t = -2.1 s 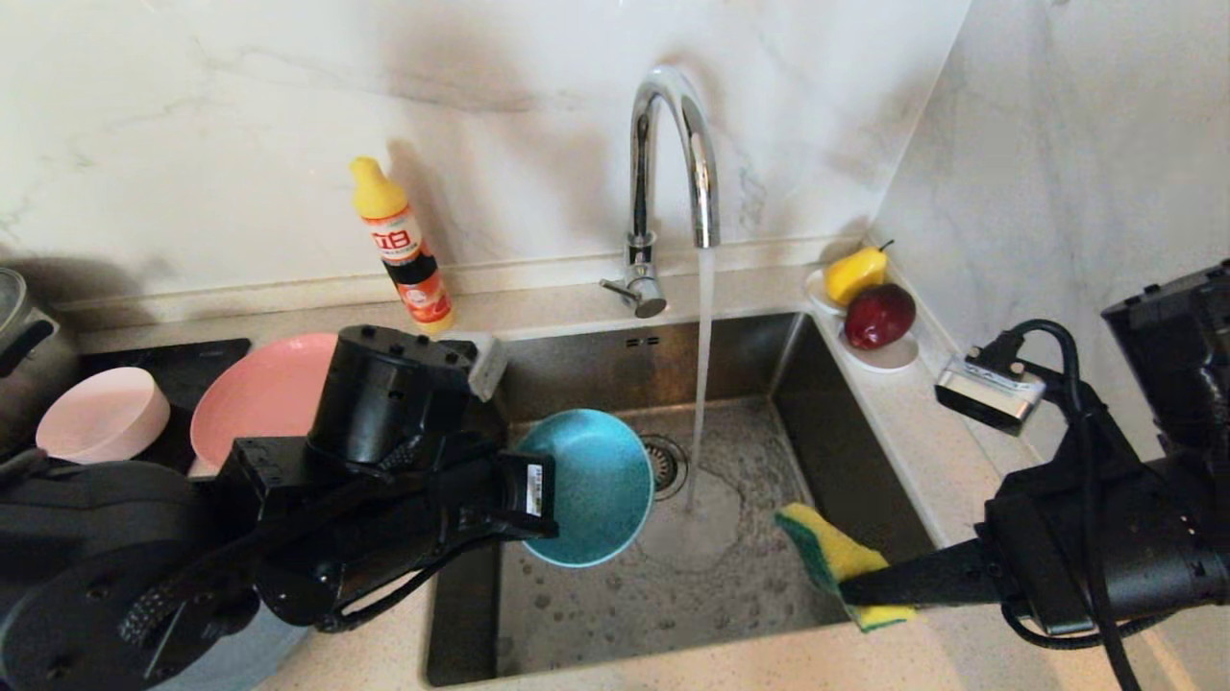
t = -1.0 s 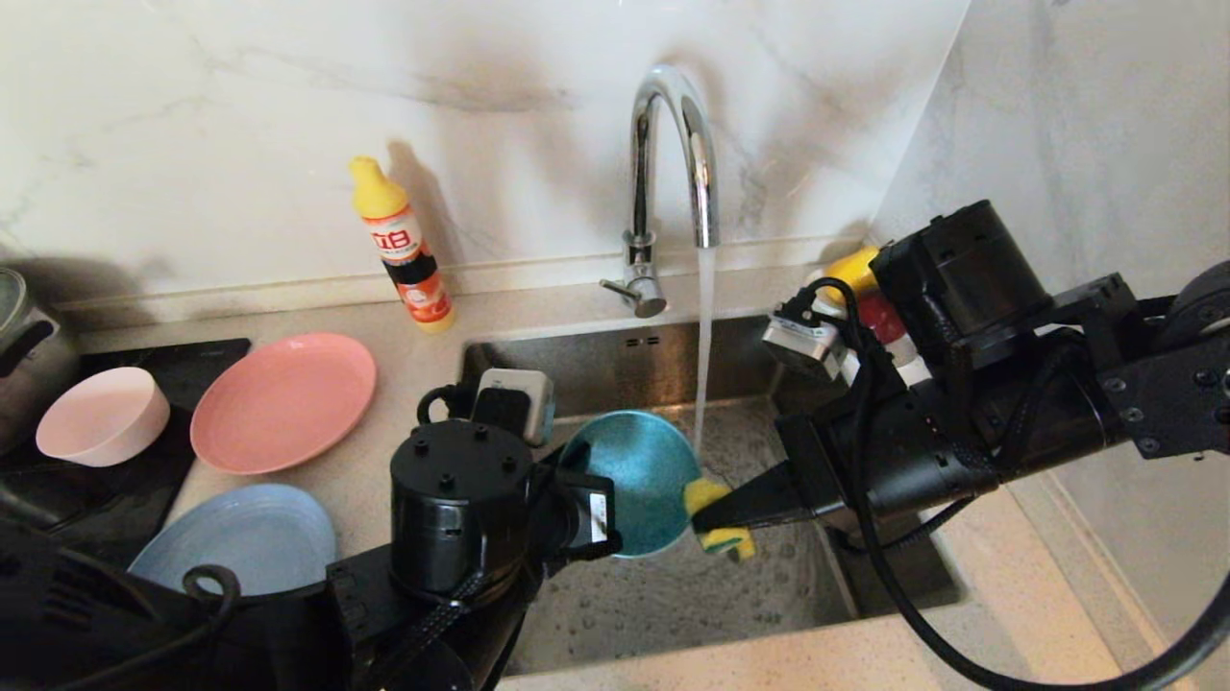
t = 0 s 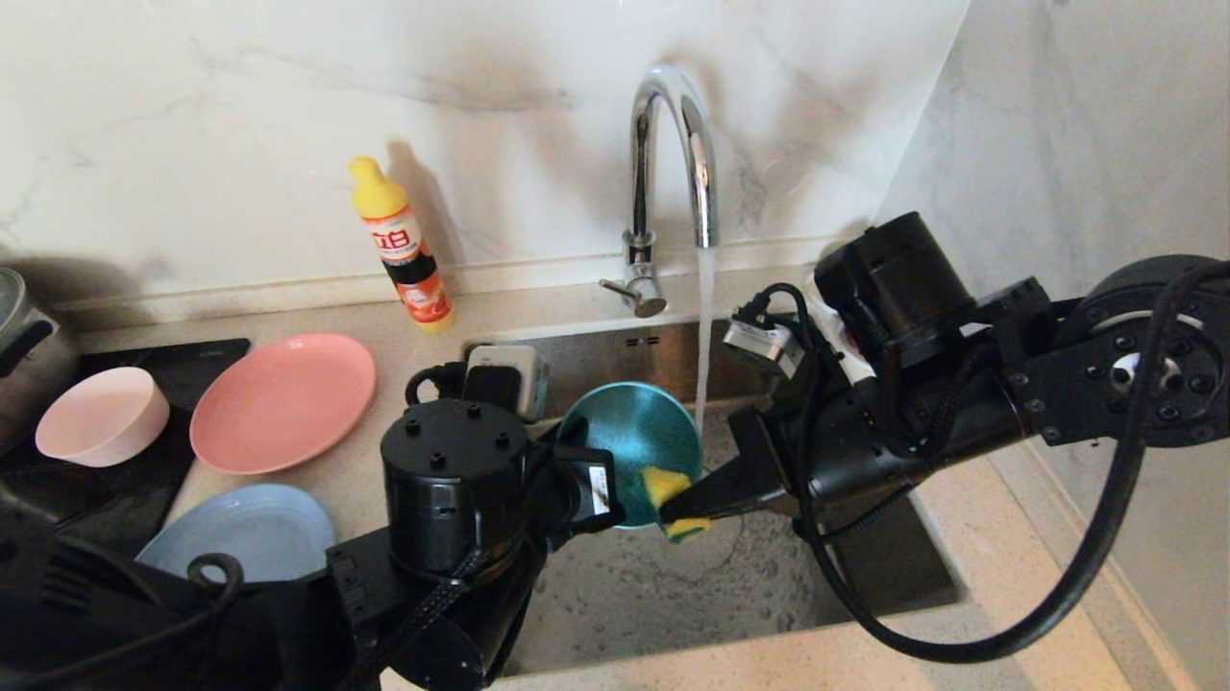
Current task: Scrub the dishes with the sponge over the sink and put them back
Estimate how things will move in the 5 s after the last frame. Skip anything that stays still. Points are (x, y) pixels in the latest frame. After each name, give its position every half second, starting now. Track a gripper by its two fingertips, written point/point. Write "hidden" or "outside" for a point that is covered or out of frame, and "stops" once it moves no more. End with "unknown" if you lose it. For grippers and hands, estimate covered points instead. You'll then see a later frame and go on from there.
teal bowl: (630, 455) (626, 456) (621, 457) (619, 455) (617, 453) (615, 448) (616, 446) (616, 444) (610, 438) (614, 425) (619, 411)
yellow and green sponge: (675, 503) (666, 468) (657, 433) (662, 437) (669, 447) (632, 487) (653, 472) (672, 455) (624, 484) (699, 471) (793, 453)
robot's right gripper: (671, 511)/(672, 511) (660, 462)/(661, 462) (651, 438)/(652, 438) (663, 433)/(665, 434) (677, 468)/(678, 468) (624, 517)/(626, 517) (649, 427)/(650, 428) (694, 497)/(696, 498) (612, 509)/(614, 509) (660, 422)/(661, 422) (779, 423)/(781, 424)

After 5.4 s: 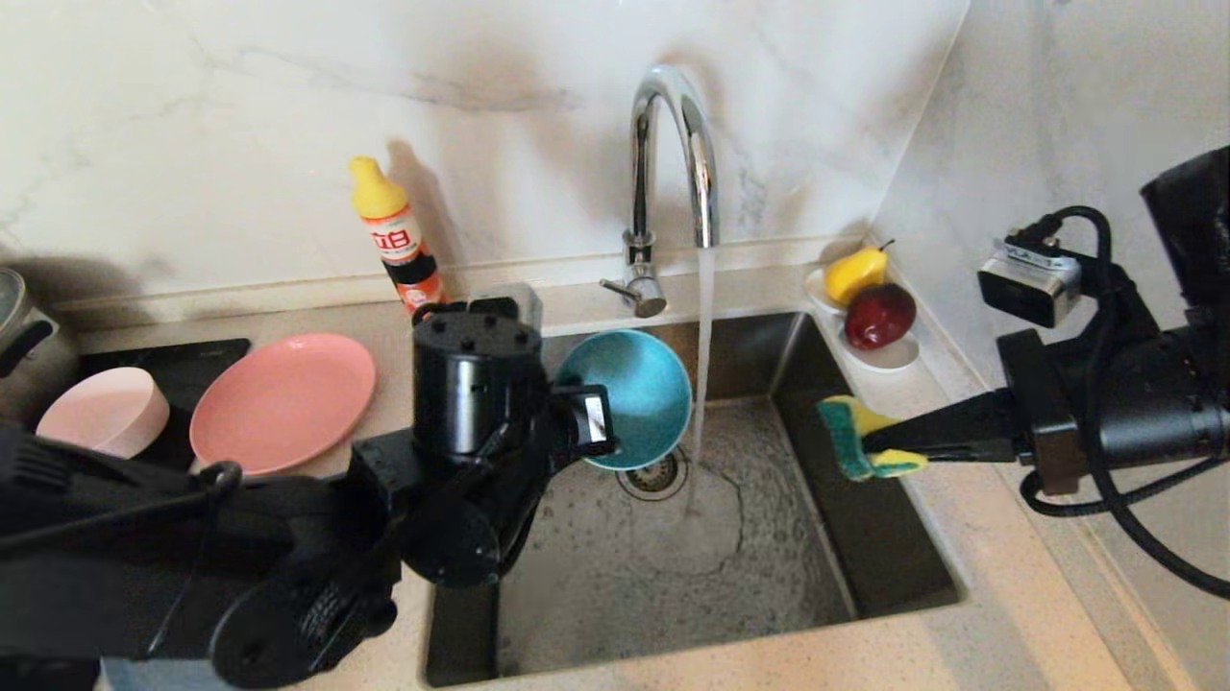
teal bowl: (623, 399) (647, 394) (671, 389) (694, 385) (665, 385) (618, 363) (570, 296) (510, 215) (456, 150) (455, 169) (460, 294)
yellow and green sponge: (869, 438) (907, 447) (946, 457) (982, 467) (979, 482) (958, 490) (940, 489) (928, 496) (924, 498) (926, 497) (935, 510)
robot's left gripper: (566, 384)/(569, 384) (620, 386)/(623, 385) (642, 388)/(644, 387) (647, 395)/(649, 394) (622, 399)/(624, 398) (568, 366)/(571, 365) (520, 283)/(523, 282) (462, 215)/(465, 214) (383, 130)/(387, 128) (393, 152)/(397, 151) (421, 303)/(425, 302)
robot's right gripper: (875, 443)/(876, 444) (977, 478)/(977, 480) (988, 471)/(989, 472) (986, 477)/(987, 478) (983, 489)/(984, 491) (962, 502)/(963, 503) (942, 498)/(943, 500) (929, 509)/(930, 510) (928, 509)/(929, 510) (929, 505)/(930, 506) (939, 523)/(940, 524)

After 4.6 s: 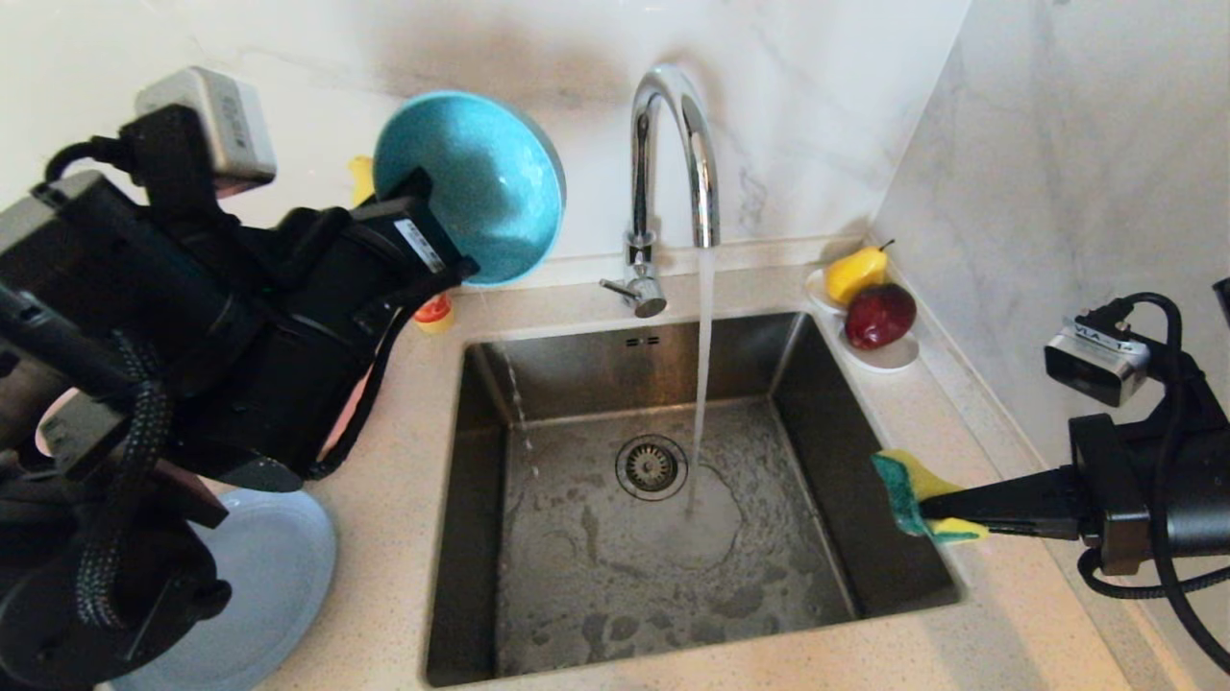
teal bowl: (467, 190) (444, 313) (208, 347) (130, 414) (53, 480) (4, 528) (9, 541) (13, 551) stops
yellow and green sponge: (926, 497) (936, 513) (934, 528) (925, 525) (915, 522) (908, 520) (904, 519) stops
robot's left gripper: (413, 185)/(416, 184) (406, 309)/(410, 309) (151, 385)/(155, 382) outside outside outside outside outside outside (7, 447)/(9, 446) (124, 458)/(169, 433)
robot's right gripper: (931, 508)/(932, 509) (941, 525)/(942, 526) (939, 541)/(939, 542) (936, 533)/(937, 534) (922, 534)/(923, 535) (910, 531)/(911, 532) stops

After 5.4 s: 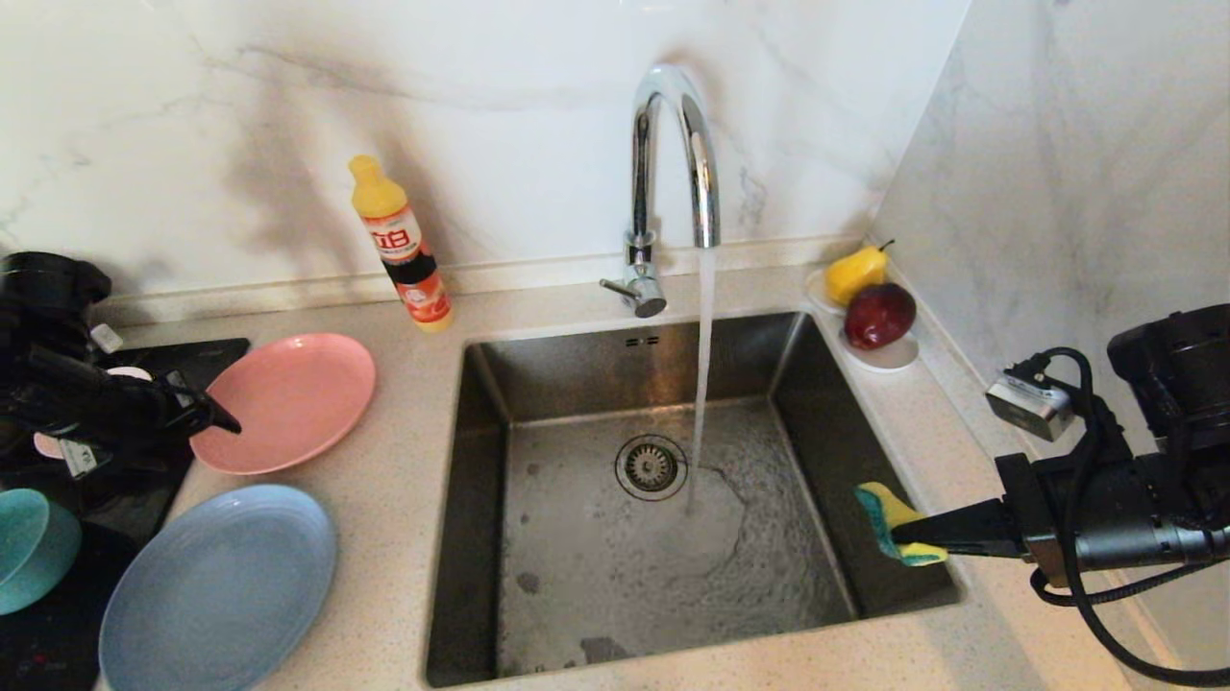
yellow and green sponge: (898, 526) (904, 523) (910, 520) (909, 522) (910, 516) (911, 516) (912, 518) (913, 520) (918, 519) (926, 510) (947, 507)
pink plate: (283, 403) (284, 403) (285, 402) (288, 400) (294, 388) (255, 346) (198, 295) (141, 243) (232, 234) (464, 346) (617, 376)
robot's left gripper: (162, 469)/(232, 428) (184, 462)/(262, 410) (206, 453)/(283, 398) (207, 452)/(276, 404) (224, 434)/(230, 430) (183, 429)/(188, 426) (123, 357)/(124, 356) outside/(1, 277) (84, 262)/(85, 261) (344, 340)/(345, 340) (515, 368)/(516, 368)
robot's right gripper: (903, 535)/(904, 536) (911, 530)/(911, 531) (912, 530)/(913, 531) (913, 531)/(914, 532) (913, 525)/(914, 526) (912, 526)/(913, 527) (912, 527)/(913, 527) (915, 531)/(916, 532) (921, 530)/(922, 531) (930, 522)/(931, 522) (951, 519)/(952, 520)

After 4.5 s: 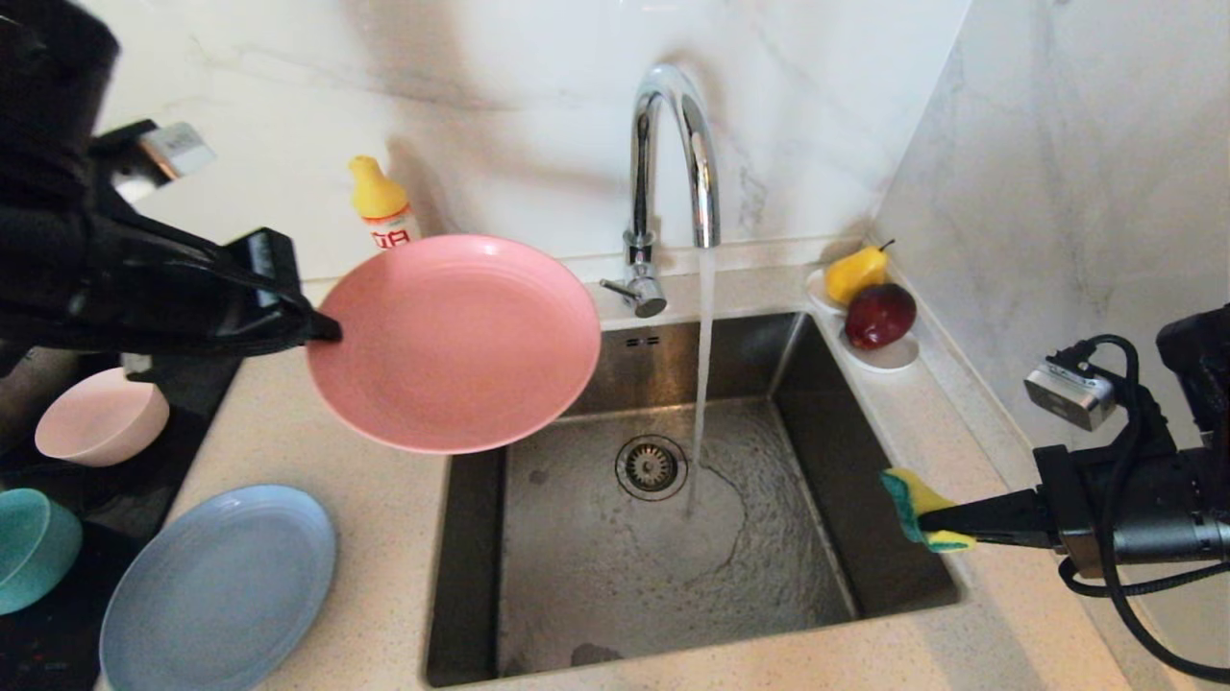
yellow and green sponge: (924, 511) (946, 507) (963, 511) (964, 513) (953, 518) (948, 529) (921, 539) (862, 545) (746, 545) (661, 546) (588, 547)
pink plate: (454, 344) (607, 374) (689, 396) (678, 417) (565, 398) (538, 363) (566, 427) (590, 473) (598, 471) (599, 476) (598, 483)
robot's left gripper: (328, 337)/(329, 336) (508, 368)/(509, 367) (604, 385)/(605, 385) (597, 409)/(598, 409) (489, 375)/(490, 375) (456, 341)/(458, 341) (475, 370)/(477, 370) (488, 438)/(489, 438) (492, 422)/(494, 422) (490, 425)/(491, 425) (491, 441)/(492, 441)
robot's right gripper: (929, 522)/(930, 523) (950, 518)/(950, 519) (967, 525)/(968, 526) (968, 525)/(969, 526) (956, 532)/(957, 533) (951, 545)/(952, 546) (932, 548)/(933, 548) (888, 561)/(889, 561) (753, 566)/(754, 565) (650, 562)/(652, 562) (581, 559)/(583, 558)

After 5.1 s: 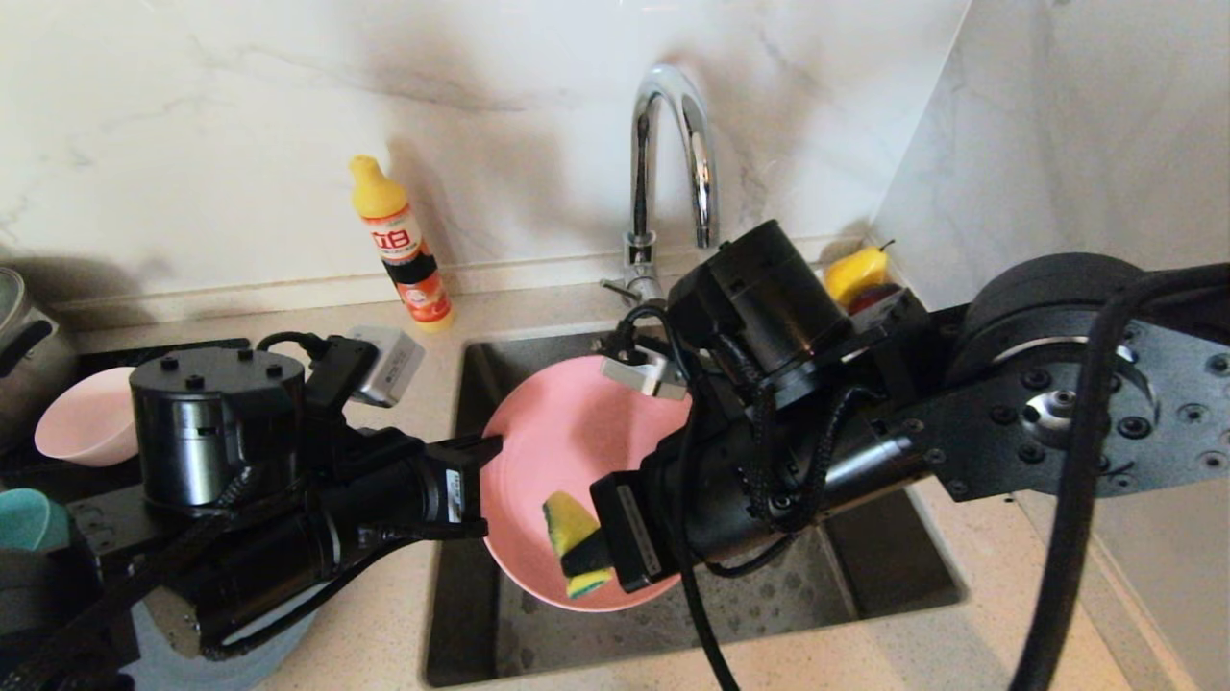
yellow and green sponge: (578, 547) (560, 533) (571, 501) (592, 466) (625, 472) (625, 488) (581, 492) (593, 486) (643, 474) (605, 518) (570, 482)
robot's right gripper: (573, 560)/(575, 559) (552, 550)/(554, 550) (564, 510)/(565, 510) (590, 458)/(592, 458) (648, 458)/(650, 458) (644, 524)/(645, 524) (560, 524)/(562, 524) (589, 460)/(591, 460) (661, 463)/(663, 463) (611, 519)/(613, 519) (567, 478)/(569, 478)

